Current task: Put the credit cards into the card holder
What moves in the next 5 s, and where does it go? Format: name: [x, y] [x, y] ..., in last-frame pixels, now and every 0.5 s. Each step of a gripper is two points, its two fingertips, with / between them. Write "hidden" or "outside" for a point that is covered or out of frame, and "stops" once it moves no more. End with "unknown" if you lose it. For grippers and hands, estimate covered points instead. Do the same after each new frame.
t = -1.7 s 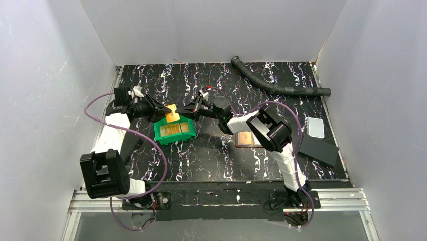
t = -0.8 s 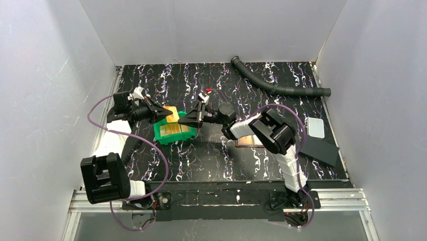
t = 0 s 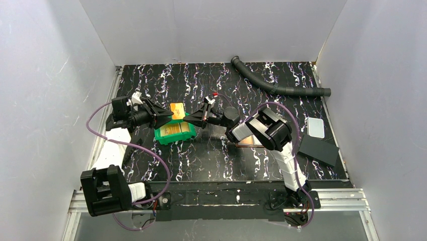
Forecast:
orange credit card: [177, 111] [176, 115] [175, 119] [174, 121] [174, 121] [174, 122] [173, 122] [173, 123] [172, 124] stops
robot's left gripper: [171, 118]/[173, 113] [165, 117]/[168, 112] [165, 117]/[168, 111] [168, 115]/[169, 113] [167, 114]/[168, 112] [168, 113]/[168, 112] [166, 113]/[167, 112] [163, 114]/[164, 113] [164, 118]/[165, 117] [163, 120]/[163, 119] [162, 120]/[162, 120]
robot's right gripper: [184, 118]/[184, 118] [183, 123]/[183, 123] [181, 127]/[181, 127] [180, 128]/[180, 128] [180, 128]/[180, 128] [180, 129]/[180, 129] [182, 129]/[182, 131] [182, 121]/[186, 120] [173, 132]/[178, 121] [176, 127]/[182, 117] [176, 133]/[180, 123]

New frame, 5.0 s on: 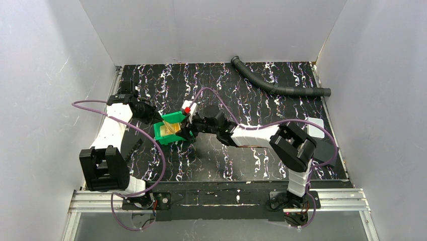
orange credit card: [169, 126] [169, 124] [169, 123] [177, 117] [180, 113] [180, 111] [181, 108] [182, 112] [183, 117] stops
robot's left gripper: [162, 120]/[162, 119] [161, 119]/[162, 119] [162, 119]/[162, 118] [163, 120]/[164, 117] [156, 120]/[166, 105] [166, 115]/[171, 101] [171, 112]/[174, 105] [174, 109]/[174, 108] [181, 116]/[182, 116] stops
robot's right gripper: [176, 133]/[180, 123] [177, 133]/[182, 124] [175, 126]/[176, 124] [179, 126]/[179, 126] [181, 119]/[181, 119] [185, 117]/[185, 117] [180, 114]/[180, 114] [177, 117]/[178, 119] [190, 109]/[193, 109] [188, 114]/[188, 114] [189, 111]/[188, 111]

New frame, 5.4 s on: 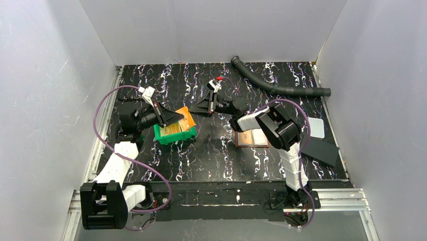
orange credit card: [185, 118] [185, 119] [185, 119] [185, 119] [181, 117] [177, 116] [174, 118] [173, 120] [172, 122] [174, 120] [179, 105]
robot's left gripper: [183, 115]/[184, 115] [183, 115]/[184, 115] [184, 115]/[184, 115] [183, 115]/[183, 115] [181, 112]/[181, 112] [174, 112]/[174, 112] [168, 115]/[170, 112] [159, 122]/[164, 116] [154, 124]/[161, 118] [157, 124]/[163, 117] [163, 117]/[168, 109]
robot's right gripper: [189, 109]/[188, 110] [187, 108]/[187, 109] [187, 109]/[186, 110] [186, 110]/[186, 110] [185, 109]/[185, 109] [179, 108]/[179, 108] [175, 109]/[175, 109] [174, 114]/[174, 114] [170, 117]/[170, 117] [175, 114]/[175, 114] [181, 97]/[181, 97]

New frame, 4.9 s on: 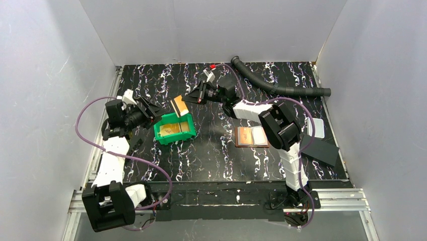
orange credit card: [179, 107] [177, 101] [188, 107] [200, 113] [223, 125] [246, 136] stops
robot's left gripper: [161, 117]/[167, 110] [166, 108]/[169, 102] [176, 104]/[176, 102] [185, 105]/[185, 104] [228, 127]/[228, 127] [243, 134]/[244, 134] [245, 136]/[246, 136] stops
robot's right gripper: [182, 99]/[182, 99] [180, 93]/[180, 93] [182, 93]/[182, 93] [206, 98]/[209, 101] [259, 125]/[270, 128] [261, 130]/[269, 132] [260, 129]/[267, 131] [260, 129]/[266, 131] [258, 131]/[267, 132] [259, 130]/[266, 131] [259, 130]/[264, 131]

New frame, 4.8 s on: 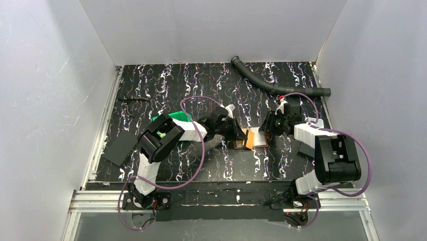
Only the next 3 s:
brown card holder: [251, 138] [249, 138] [248, 139] [248, 141] [249, 144] [246, 145] [244, 145]
robot's right gripper: [259, 130]/[265, 131] [259, 130]/[263, 131] [258, 131]/[263, 132] [258, 137]/[265, 139] [259, 143]/[268, 146] [261, 143]/[263, 144] [260, 143]/[262, 143]

